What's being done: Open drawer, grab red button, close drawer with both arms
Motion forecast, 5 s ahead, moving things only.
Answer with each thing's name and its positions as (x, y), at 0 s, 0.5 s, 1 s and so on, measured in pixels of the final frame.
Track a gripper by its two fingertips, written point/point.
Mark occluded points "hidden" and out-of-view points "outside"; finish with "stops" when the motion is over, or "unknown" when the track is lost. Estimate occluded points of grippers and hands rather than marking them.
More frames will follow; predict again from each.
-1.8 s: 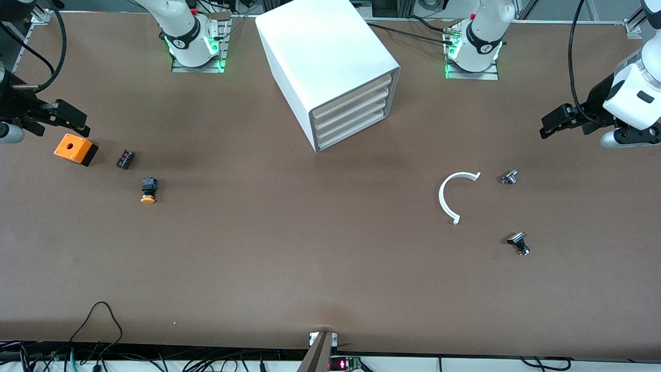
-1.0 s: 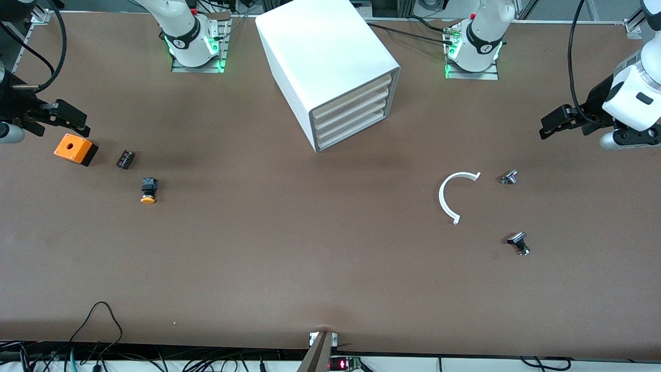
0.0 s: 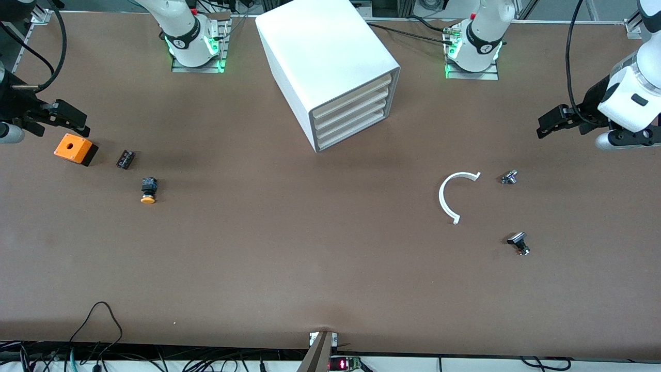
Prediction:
white drawer: (341, 83) (341, 83) (341, 83) (341, 83) (341, 83) (341, 83) (341, 83) (341, 83) (341, 83) (352, 104) (364, 126)
robot's left gripper: (540, 134)/(579, 130) (536, 138)/(575, 134) (524, 151)/(558, 149) (484, 152)/(512, 150) (424, 133)/(445, 132) (395, 120)/(410, 125) (374, 107)/(387, 114) (363, 100)/(376, 107) (363, 99)/(368, 102) (364, 105)/(369, 108) (389, 142)/(392, 143)
robot's right gripper: (44, 133)/(86, 134) (42, 133)/(83, 134) (43, 136)/(84, 137) (43, 146)/(84, 148) (43, 149)/(83, 152) (72, 163)/(109, 163) (83, 170)/(120, 165) (108, 190)/(141, 178) (149, 202)/(180, 182) (178, 208)/(207, 182) (224, 204)/(248, 175)

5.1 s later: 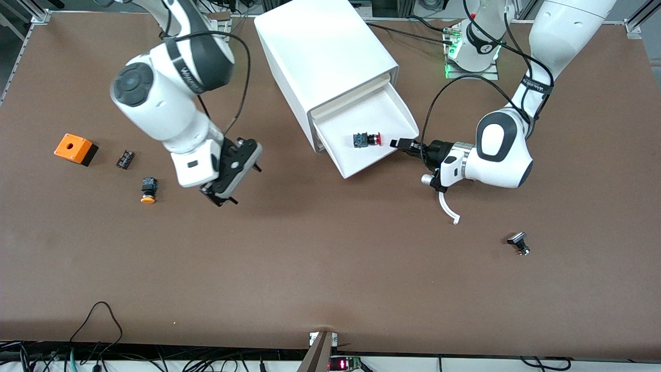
red push button: (367, 139) (368, 141) (368, 142) (368, 142) (368, 142) (368, 142) (369, 143) (372, 145) (348, 157) (267, 193) (217, 208)
robot's left gripper: (391, 143)/(394, 145) (392, 149)/(404, 156) (429, 167)/(448, 181) (495, 173)/(523, 190) (545, 150)/(584, 167) (561, 141)/(605, 153) (573, 141)/(616, 150) (571, 137)/(614, 143) (567, 136)/(611, 143) (561, 136)/(604, 143) (531, 156)/(571, 166)
robot's right gripper: (235, 202)/(256, 173) (290, 178)/(303, 148) (328, 164)/(336, 135) (346, 158)/(351, 130) (354, 159)/(358, 133) (359, 156)/(361, 132) (357, 156)/(359, 141) (362, 156)/(363, 145) (339, 163)/(344, 151) (244, 200)/(255, 188) (205, 201)/(218, 195)

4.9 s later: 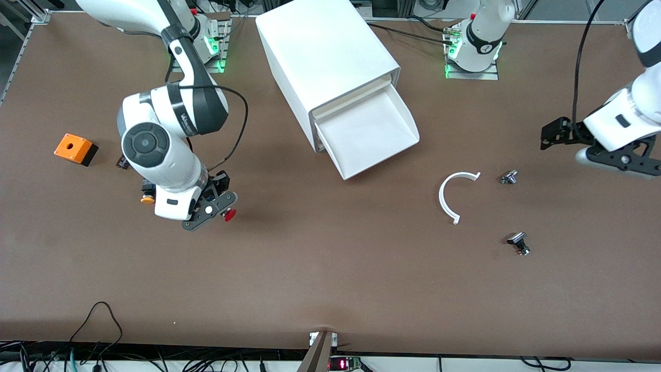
white drawer: (366, 129) (366, 129) (366, 129) (366, 129) (366, 129) (364, 127) (358, 115) (349, 98) (342, 86) stops
red push button: (222, 210) (201, 204) (203, 190) (198, 187) stops
robot's left gripper: (542, 147)/(583, 156) (493, 172)/(528, 183) (449, 184)/(482, 187) (417, 195)/(447, 194) (388, 197)/(416, 192) (384, 184)/(412, 179) (366, 155)/(393, 148) (364, 136)/(389, 127) (358, 123)/(384, 115) (380, 153)/(406, 145) (444, 174)/(476, 171)
robot's right gripper: (205, 205)/(218, 197) (188, 196)/(201, 192) (192, 184)/(204, 181) (186, 181)/(199, 178) (161, 185)/(190, 179) (135, 181)/(169, 174) (90, 166)/(128, 163) (46, 158)/(89, 157) (27, 149)/(70, 149) (18, 141)/(61, 142) (26, 130)/(67, 132)

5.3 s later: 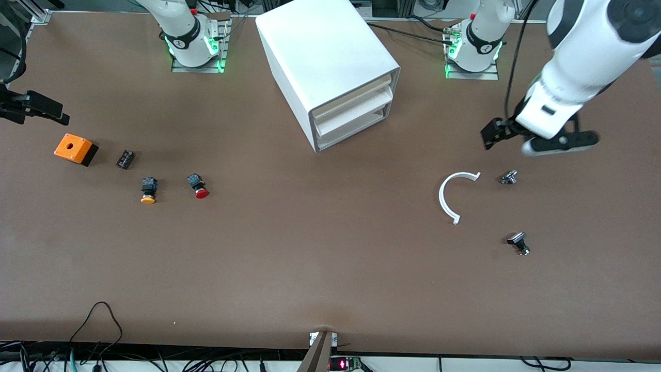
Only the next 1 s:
robot's left gripper: (488, 146)/(525, 141) (533, 131)/(572, 122) (545, 134)/(584, 124)
robot's right gripper: (25, 120)/(66, 121) (29, 125)/(70, 126) (17, 130)/(58, 132)

